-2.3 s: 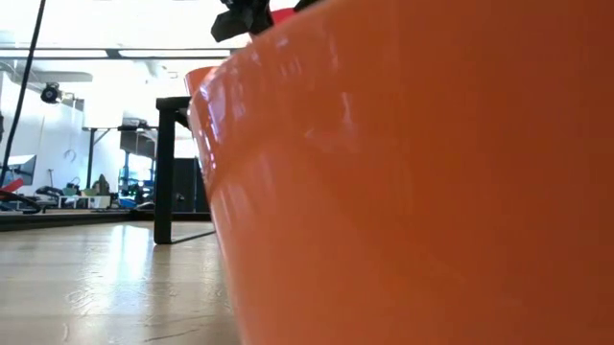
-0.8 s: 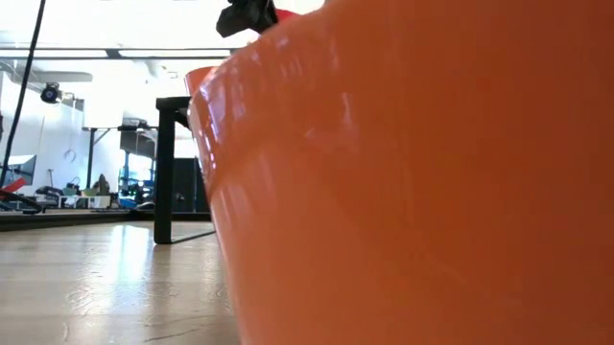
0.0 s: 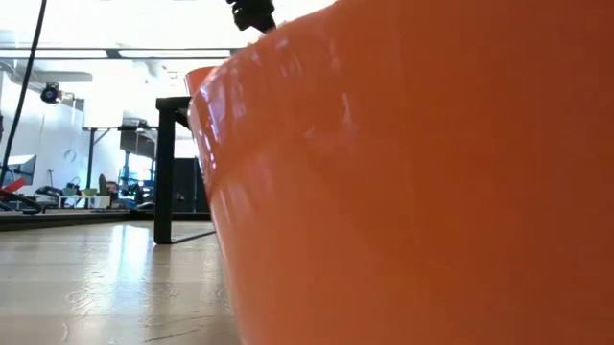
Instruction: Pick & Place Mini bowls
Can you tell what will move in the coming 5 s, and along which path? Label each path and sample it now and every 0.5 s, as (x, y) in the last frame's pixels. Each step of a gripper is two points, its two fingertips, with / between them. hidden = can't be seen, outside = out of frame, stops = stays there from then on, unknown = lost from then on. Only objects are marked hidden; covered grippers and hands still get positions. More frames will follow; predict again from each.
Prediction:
robot's left gripper: (268, 22)/(270, 28) (255, 2)/(261, 4) outside stops
robot's right gripper: (375, 32)/(375, 32) (410, 41)/(410, 41) (410, 51)/(410, 51) (411, 75)/(411, 75) (411, 75)/(411, 76) (414, 61)/(410, 71) (411, 73)/(410, 77) (406, 67)/(406, 67) (405, 72)/(405, 72) (398, 53)/(398, 53) (407, 61)/(407, 61)

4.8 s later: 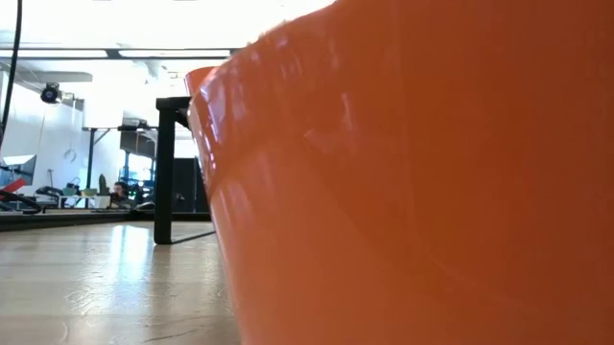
robot's left gripper: outside outside outside (255, 20)/(260, 17) (275, 65)/(281, 62) (294, 127)/(301, 124) (294, 167)/(302, 164) (299, 187)/(306, 183) (303, 197)/(311, 193) (301, 198)/(309, 195) (299, 201)/(306, 198)
robot's right gripper: (399, 44)/(399, 44) (418, 87)/(418, 87) (402, 32)/(402, 32) (390, 10)/(390, 10) (396, 21)/(396, 21) (402, 12)/(402, 12) stops

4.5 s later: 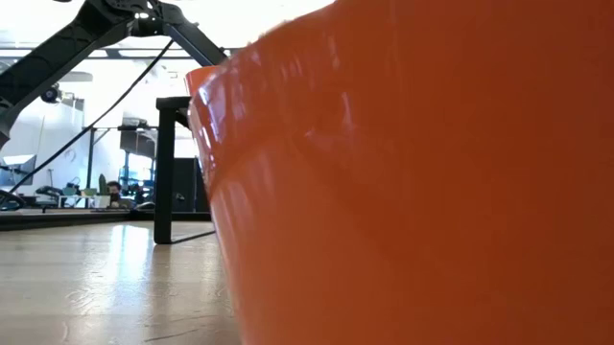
orange mini bowl: hidden hidden hidden hidden hidden (233, 39) (233, 49) (234, 65) (234, 80) stops
robot's left gripper: (301, 198)/(309, 195) (299, 201)/(306, 198) (303, 194)/(303, 194) (285, 114)/(285, 114) (228, 57)/(228, 57) (223, 49)/(223, 49) (237, 74)/(237, 74) (234, 86)/(234, 86) (233, 88)/(233, 82) (243, 50)/(243, 43) (246, 13)/(246, 12)

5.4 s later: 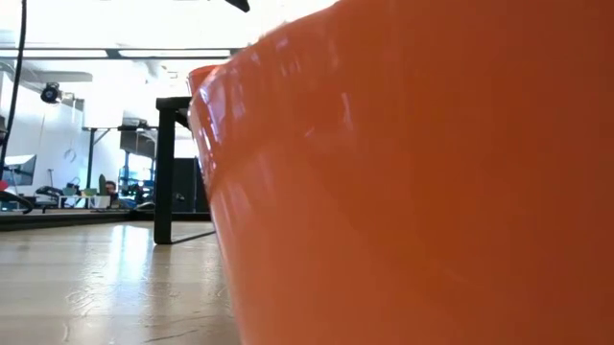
robot's right gripper: (414, 74)/(414, 74) (417, 132)/(417, 132) (398, 155)/(401, 157) (388, 182)/(396, 185) (388, 203)/(396, 205) (392, 211)/(394, 212) (389, 160)/(389, 160) (378, 66)/(378, 66) (373, 27)/(373, 27) (364, 34)/(364, 34) (363, 47)/(362, 47)

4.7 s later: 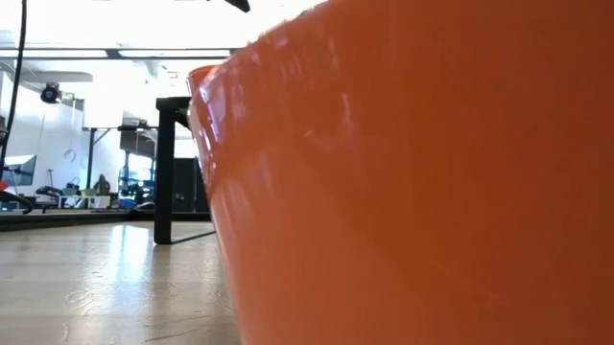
robot's left gripper: (241, 4)/(241, 4) (241, 3)/(241, 3) (241, 3)/(241, 3) (238, 5)/(238, 5) (237, 6)/(237, 6) (236, 6)/(236, 6) outside outside outside outside (335, 95)/(340, 76)
robot's right gripper: (363, 42)/(363, 42) (361, 59)/(359, 59) (359, 39)/(344, 42) (355, 47)/(342, 50) (347, 32)/(337, 35) (353, 53)/(345, 55) outside outside outside outside outside

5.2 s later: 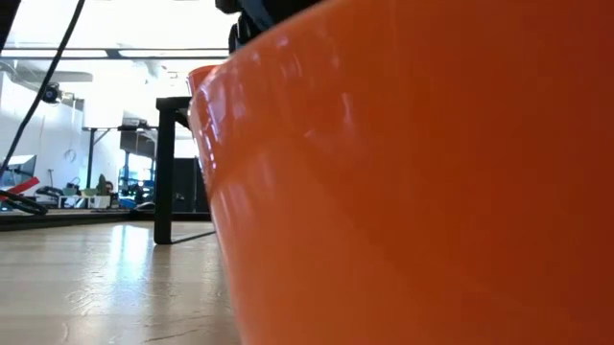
glossy orange mini bowl: (422, 180) (424, 180) (307, 172) hidden hidden hidden (231, 68) stops
robot's left gripper: (338, 115)/(345, 98) (362, 181)/(373, 169) (313, 201)/(313, 201) outside outside (202, 30)/(202, 30) (201, 66)/(201, 66) (197, 75)/(200, 74) (191, 70)/(204, 65) (207, 40)/(219, 32) (219, 35)/(225, 30)

